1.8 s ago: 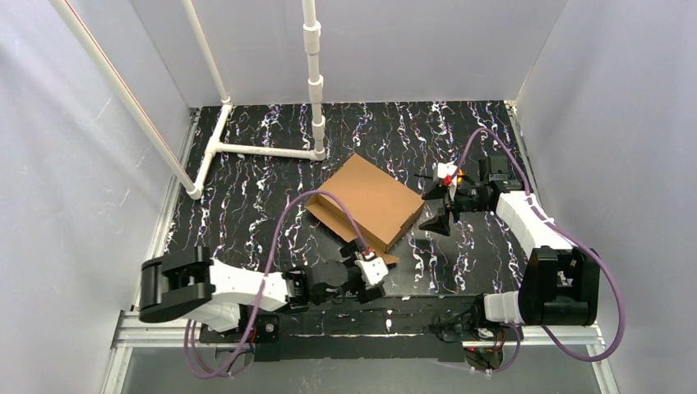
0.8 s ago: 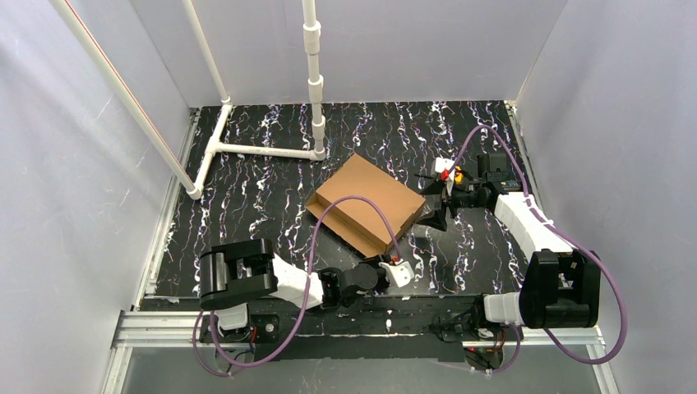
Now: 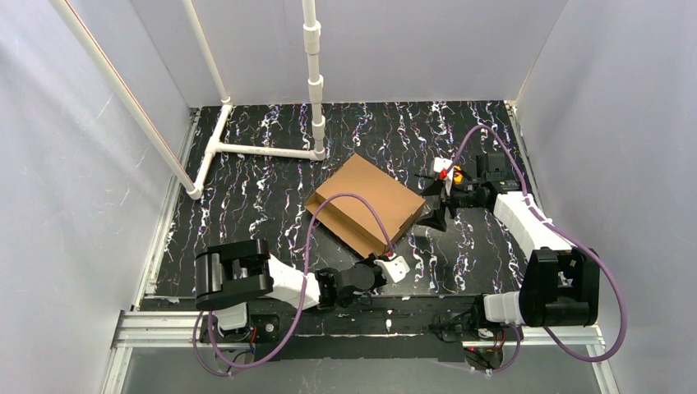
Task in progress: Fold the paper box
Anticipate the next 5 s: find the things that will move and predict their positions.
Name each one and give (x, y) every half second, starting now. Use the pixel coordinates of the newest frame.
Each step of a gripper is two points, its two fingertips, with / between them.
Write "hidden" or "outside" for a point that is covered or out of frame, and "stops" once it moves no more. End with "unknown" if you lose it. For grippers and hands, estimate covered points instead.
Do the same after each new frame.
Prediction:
robot's left gripper: (388, 256)/(388, 256) (385, 256)/(385, 256) (383, 255)/(383, 255) (380, 253)/(380, 253) (377, 250)/(377, 250) (374, 251)/(374, 251) (373, 250)/(373, 250) (373, 250)/(373, 250) (374, 242)/(374, 242) (369, 233)/(376, 239) (312, 202)/(334, 202)
robot's right gripper: (415, 221)/(421, 194) (408, 216)/(419, 196) (406, 198)/(421, 193) stops

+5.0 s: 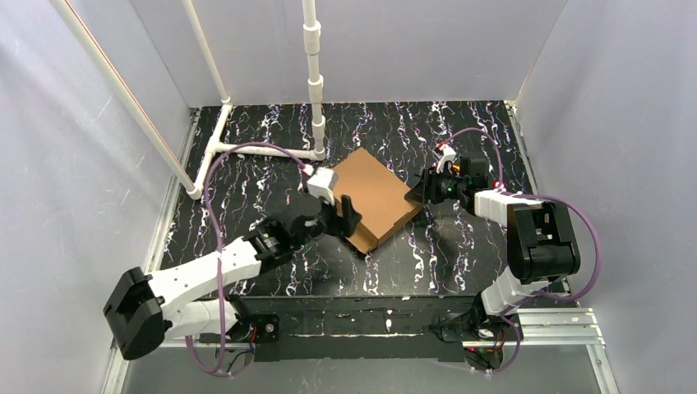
robot's left gripper: (340, 206)/(360, 214) (305, 232)/(326, 221) (313, 210)/(326, 197) (316, 195)/(327, 182) (317, 192)/(326, 182) (316, 190)/(321, 185) (306, 203)/(325, 189) (325, 219)/(341, 208) (353, 243)/(368, 229) (363, 247)/(377, 230) (368, 242)/(377, 232)

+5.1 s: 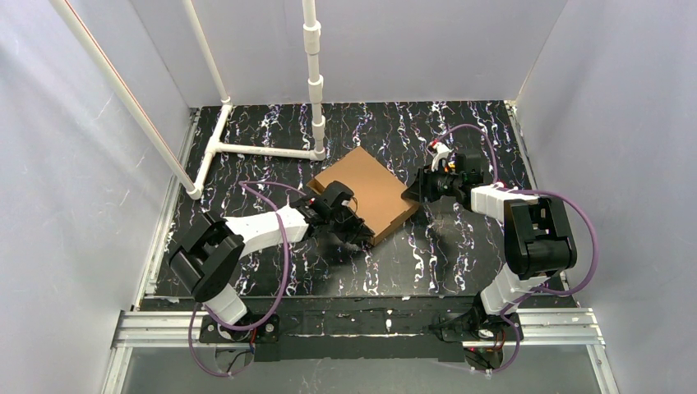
robot's left gripper: (371, 235)/(373, 233) (354, 237)/(376, 226) (299, 204)/(318, 191) (308, 191)/(321, 177) (314, 184)/(319, 177) (314, 184)/(318, 177) (313, 184)/(317, 178) (318, 183)/(320, 180) (300, 186)/(315, 179) (296, 206)/(310, 196) (301, 195)/(301, 195)
robot's right gripper: (403, 195)/(412, 192) (403, 195)/(412, 192) (403, 195)/(412, 192) (402, 195)/(412, 192) (402, 195)/(411, 191) (402, 195)/(411, 192) (401, 195)/(411, 192) (401, 194)/(411, 191) (399, 198)/(416, 189) (403, 146)/(410, 142) (382, 158)/(382, 158)

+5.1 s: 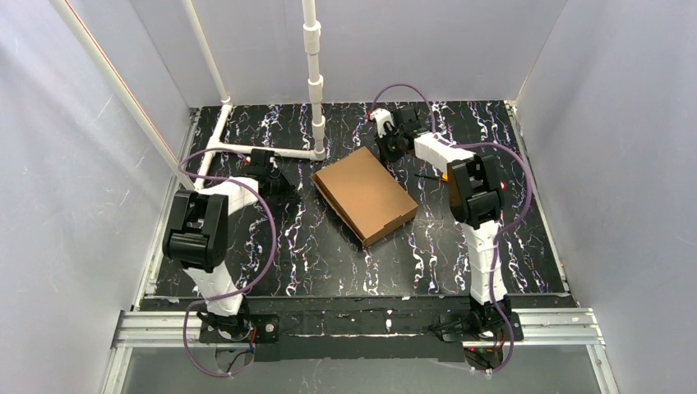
robot's left gripper: (300, 195)/(300, 195) (315, 185)/(315, 185) (301, 190)/(301, 190) (311, 179)/(311, 179) (310, 186)/(310, 186) (306, 213)/(307, 212) (335, 221)/(335, 221) (329, 224)/(331, 224) (340, 255)/(341, 255) (352, 250)/(352, 250) (344, 263)/(345, 263)
robot's right gripper: (383, 158)/(383, 158) (374, 168)/(374, 168) (382, 175)/(385, 173) (377, 177)/(379, 175) (379, 175)/(382, 173) (386, 179)/(392, 174) (389, 192)/(393, 189) (391, 193)/(397, 189) (394, 201)/(400, 197) stops

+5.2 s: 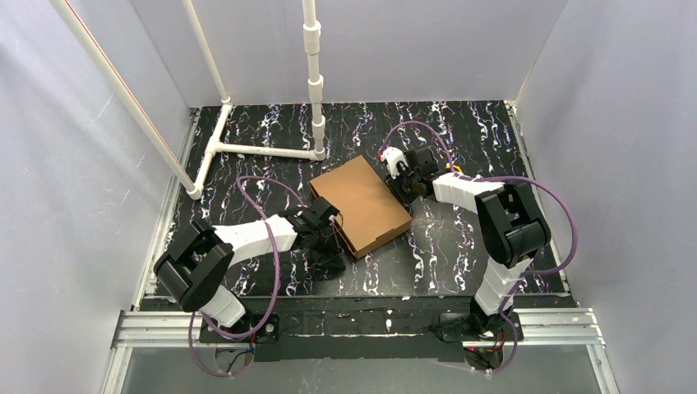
robot's left gripper: (345, 265)/(345, 265) (360, 253)/(360, 253) (357, 256)/(357, 256) (350, 270)/(350, 270) (368, 249)/(368, 249) (339, 246)/(344, 244) (351, 251)/(351, 251) (370, 254)/(370, 254) (327, 233)/(348, 234) (321, 228)/(342, 221) (330, 225)/(347, 219)
robot's right gripper: (394, 199)/(400, 194) (398, 197)/(404, 192) (400, 196)/(406, 191) (399, 197)/(406, 192) (406, 193)/(414, 188) (412, 192)/(423, 185) (419, 188)/(423, 186) (404, 197)/(407, 194) (420, 181)/(438, 167) (399, 185)/(414, 177) (391, 195)/(403, 191)

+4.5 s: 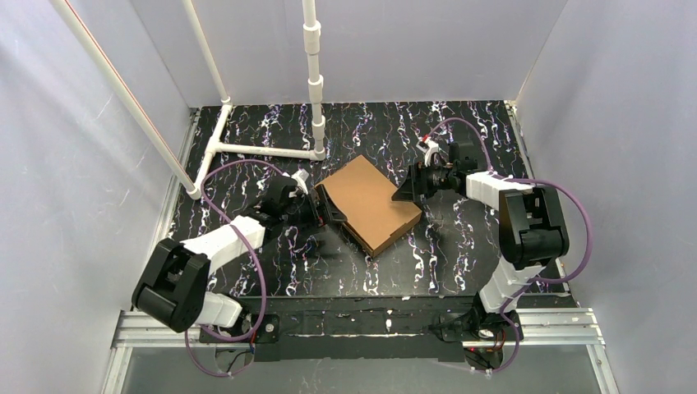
brown cardboard box: (367, 205) (367, 205) (368, 205) (369, 204) (371, 192) (363, 188) (360, 193) (376, 187) (395, 179) stops
robot's left gripper: (327, 226)/(346, 219) (336, 222)/(347, 217) (342, 217)/(347, 214) (343, 216)/(345, 215) (350, 206)/(351, 205) (340, 209)/(342, 208) (331, 214)/(333, 213) (322, 216)/(323, 215) (323, 218)/(325, 217) (340, 223)/(341, 222) (352, 218)/(353, 217)
robot's right gripper: (392, 196)/(406, 192) (392, 196)/(403, 194) (393, 196)/(401, 195) (395, 194)/(400, 193) (397, 172)/(403, 168) (350, 197)/(353, 186) (363, 222)/(362, 205) (370, 217)/(367, 198) (413, 157)/(427, 149) stops

